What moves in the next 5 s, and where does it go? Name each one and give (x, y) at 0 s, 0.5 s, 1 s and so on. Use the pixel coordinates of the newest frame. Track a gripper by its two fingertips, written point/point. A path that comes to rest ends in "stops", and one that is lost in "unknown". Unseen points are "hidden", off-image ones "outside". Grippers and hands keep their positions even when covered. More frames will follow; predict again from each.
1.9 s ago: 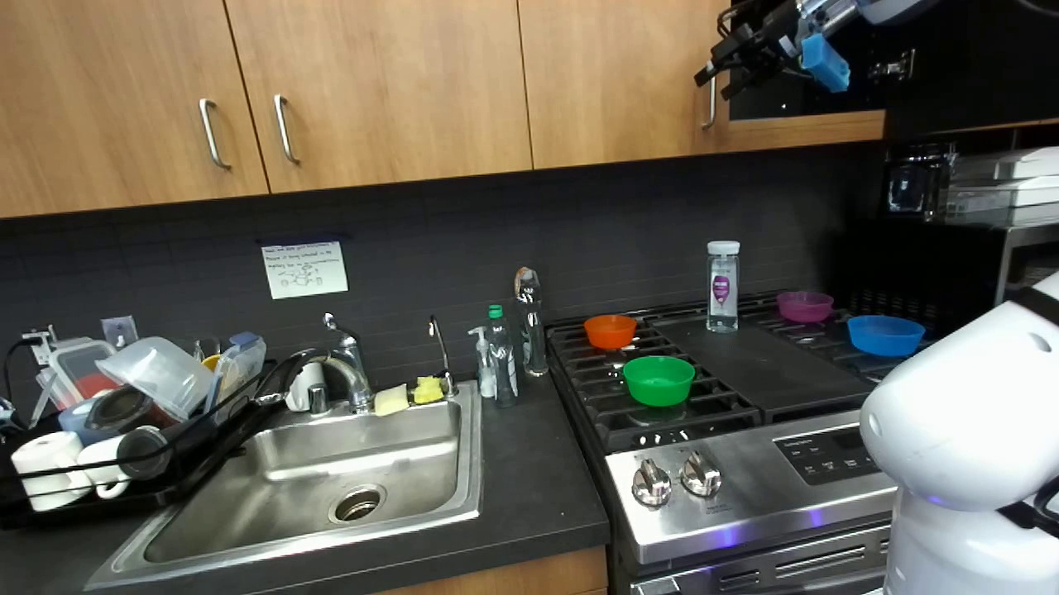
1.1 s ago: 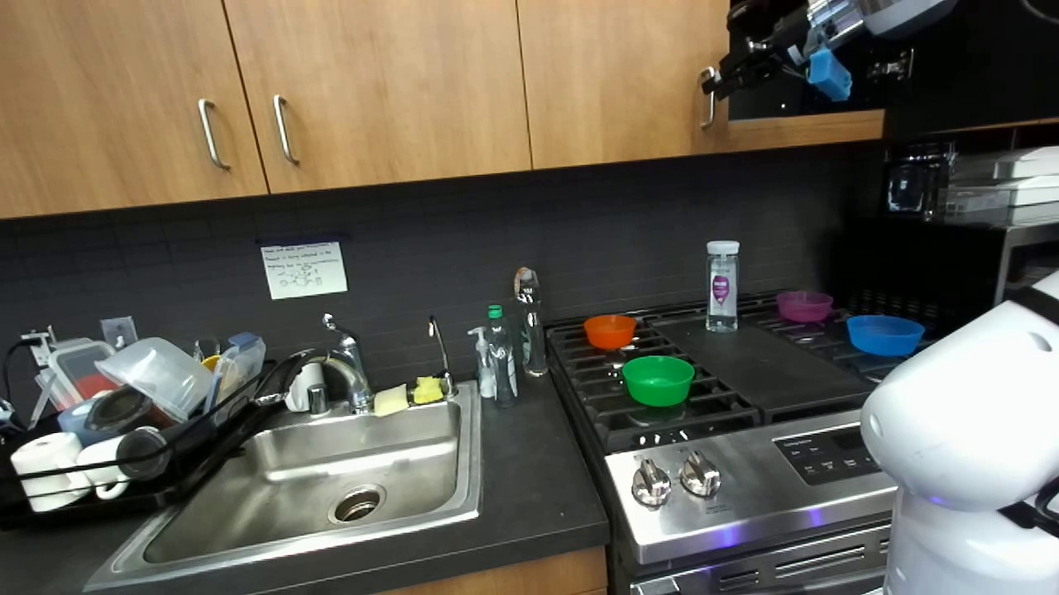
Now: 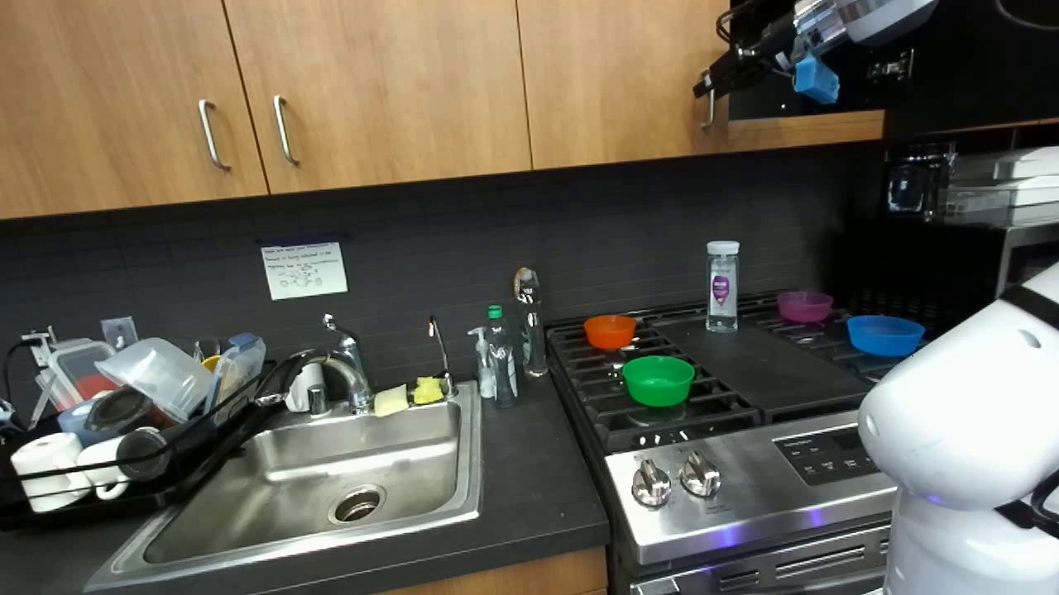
gripper: (708, 98)/(695, 94) (710, 98)/(707, 97) (711, 97)/(708, 97) (717, 95)/(713, 94) (722, 92)/(718, 91) (725, 89)/(721, 89) (727, 87)/(723, 87) (728, 85)/(724, 84) (726, 105)/(721, 105) stops

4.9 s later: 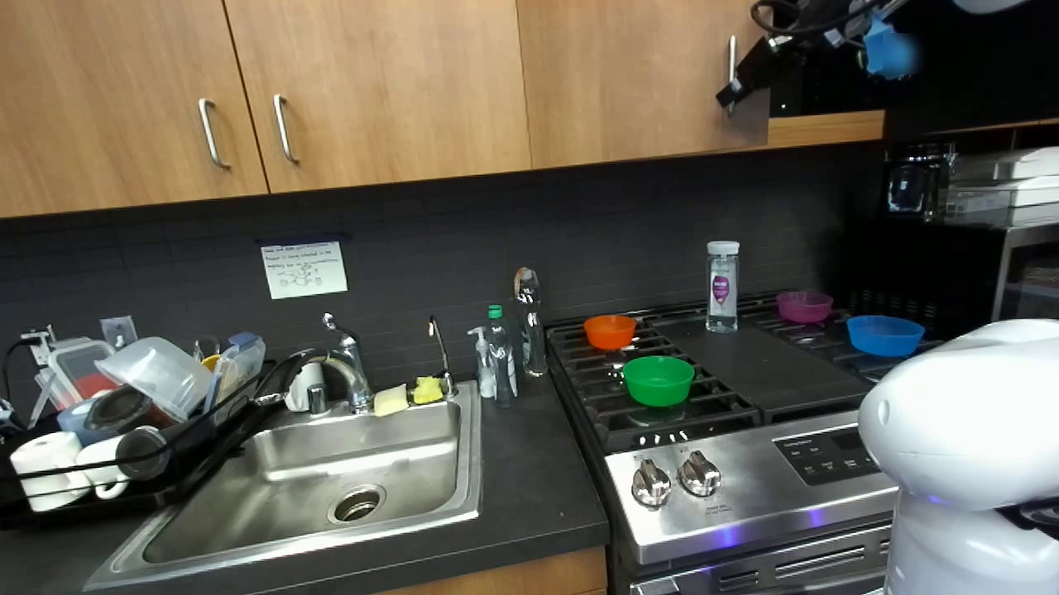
gripper: (725, 105)/(718, 104) (724, 103)/(720, 104) (724, 103)/(720, 103) (722, 102)/(718, 102) (719, 100)/(715, 101) (716, 100)/(711, 101) (710, 98)/(705, 99) (707, 98)/(699, 100) (707, 98)/(683, 105) (713, 99)/(684, 108) (717, 100)/(691, 108)

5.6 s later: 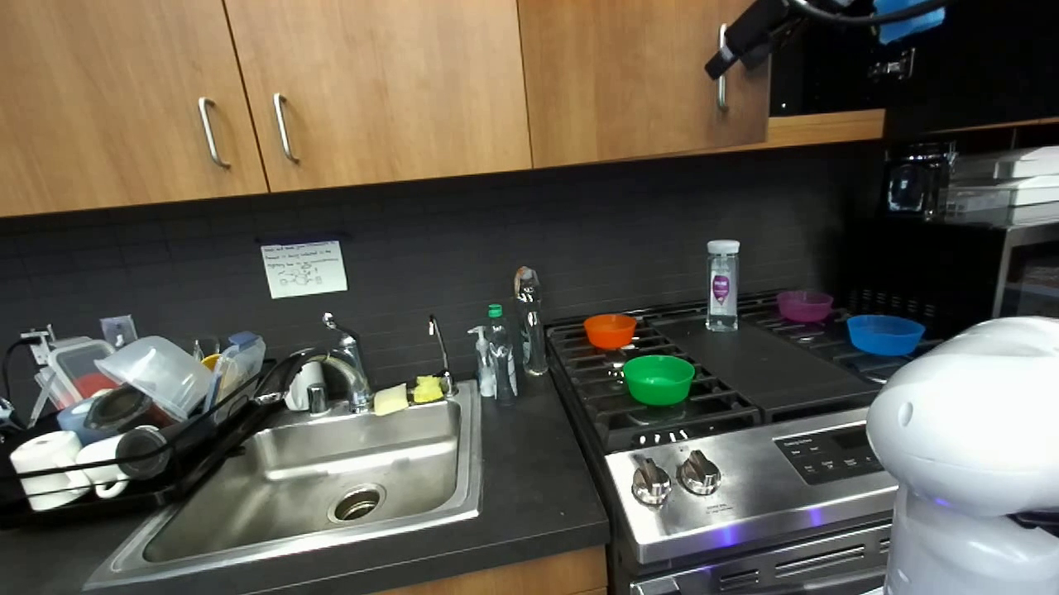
wooden cabinet door with metal handle: (644, 78) (645, 78) (645, 78) (645, 78) (645, 78) (645, 78) (643, 78) (639, 78) (633, 78) (624, 78) (609, 78)
gripper: (742, 69)/(709, 78) (769, 29)/(727, 39) (779, 13)/(733, 24) (798, 0)/(748, 13) (761, 56)/(739, 58) (736, 80)/(721, 77) (736, 76)/(718, 71) (725, 69)/(714, 62) (705, 61)/(702, 51) (691, 66)/(693, 57) (667, 97)/(672, 90)

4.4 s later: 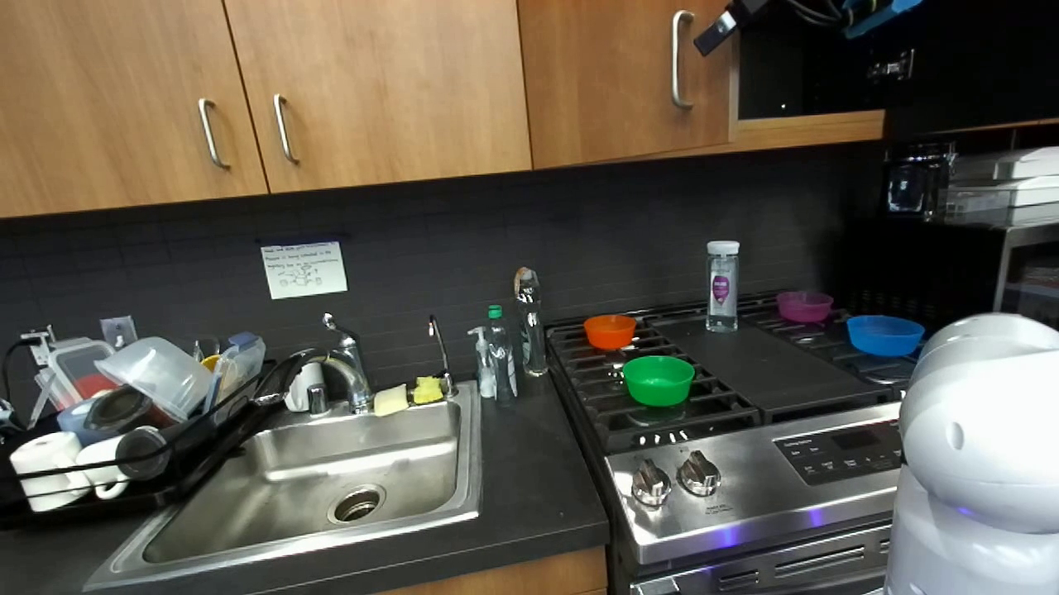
wooden cabinet door with metal handle: (627, 78) (612, 78) (595, 78) (571, 78) (543, 79) (522, 79) (515, 79) (534, 79) stops
gripper: (694, 63)/(696, 53) (672, 90)/(677, 83) (645, 122)/(652, 118) (613, 128)/(623, 125) (579, 123)/(593, 121) (545, 133)/(563, 130) (538, 136)/(556, 132) (580, 134)/(585, 134) (639, 124)/(634, 125) (682, 137)/(668, 139) (724, 149)/(703, 149)

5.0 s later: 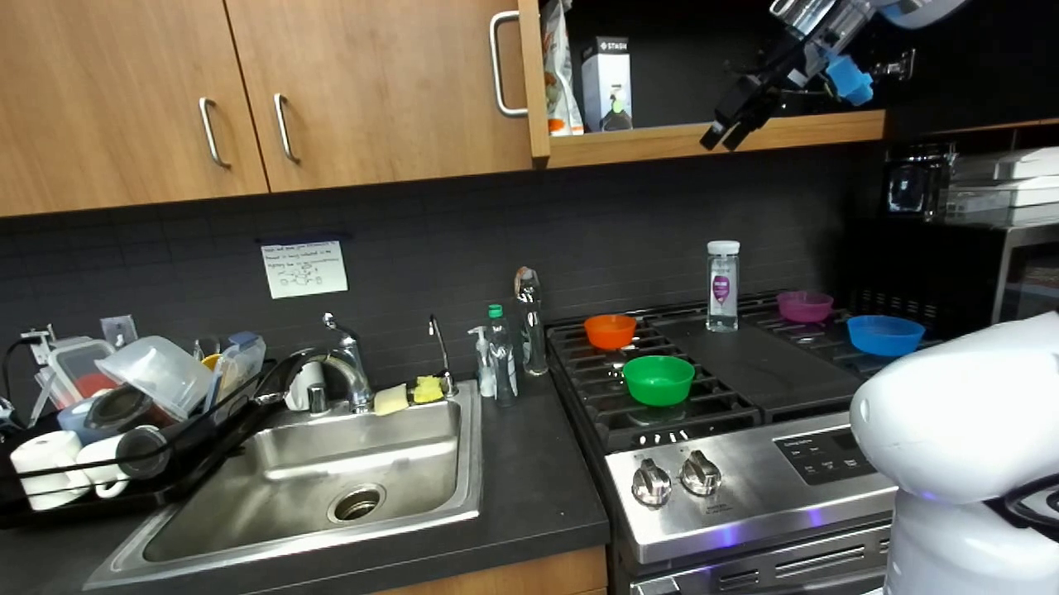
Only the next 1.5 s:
gripper: (724, 149)/(703, 149) (755, 165)/(730, 164) (796, 176)/(770, 177) (806, 180)/(779, 182)

